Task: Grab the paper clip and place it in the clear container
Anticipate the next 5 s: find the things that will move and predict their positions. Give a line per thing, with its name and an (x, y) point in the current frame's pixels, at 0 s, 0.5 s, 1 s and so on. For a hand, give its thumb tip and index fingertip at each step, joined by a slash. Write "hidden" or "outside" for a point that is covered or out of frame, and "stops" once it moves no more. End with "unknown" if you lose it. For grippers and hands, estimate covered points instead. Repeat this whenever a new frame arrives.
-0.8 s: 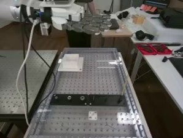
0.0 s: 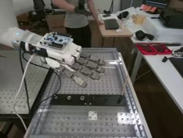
white and grey robot hand: (86, 86)/(100, 79) (91, 99)/(105, 92) (97, 112)/(111, 105) (102, 124)/(116, 116) (105, 127)/(118, 118) (109, 132)/(121, 123) (112, 136)/(122, 127) (113, 137)/(123, 128) (114, 137)/(124, 128) (113, 137)/(123, 129) (112, 137)/(122, 131)
human hand in black glove on the left: (87, 15)/(92, 14) (89, 18)/(94, 17) (91, 21)/(96, 20) (93, 24)/(98, 23) (94, 25)/(98, 25) (95, 27)/(100, 27) (96, 31)/(100, 30) (95, 32)/(100, 31) (95, 33)/(100, 32) stops

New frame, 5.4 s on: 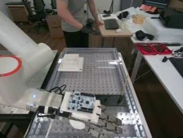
white and grey robot hand: (111, 137)/(122, 132) (115, 134)/(126, 126) (123, 100)/(133, 88) (125, 50)/(131, 40) (119, 31)/(123, 26) (121, 52)/(126, 46) (120, 62)/(125, 56) (119, 66)/(123, 61) (118, 65)/(123, 58) (113, 49)/(120, 41) (109, 40)/(116, 30)
human hand in black glove on the left: (95, 34)/(99, 34) (96, 28)/(101, 27) (96, 16)/(101, 13) (96, 9)/(100, 7) (95, 10)/(99, 8) (98, 18)/(102, 17) (98, 21)/(102, 19) (97, 19)/(101, 18) (96, 15)/(100, 13) (93, 8)/(97, 6) (91, 4)/(95, 2)
bare human hand on the right: (99, 25)/(103, 24) (99, 25)/(103, 24) (99, 25)/(104, 24) (99, 25)/(104, 24) outside (99, 25)/(104, 24) (99, 25)/(104, 24) (99, 25)/(104, 24) (100, 24)/(106, 24) (104, 24)/(111, 24) (104, 23)/(110, 23)

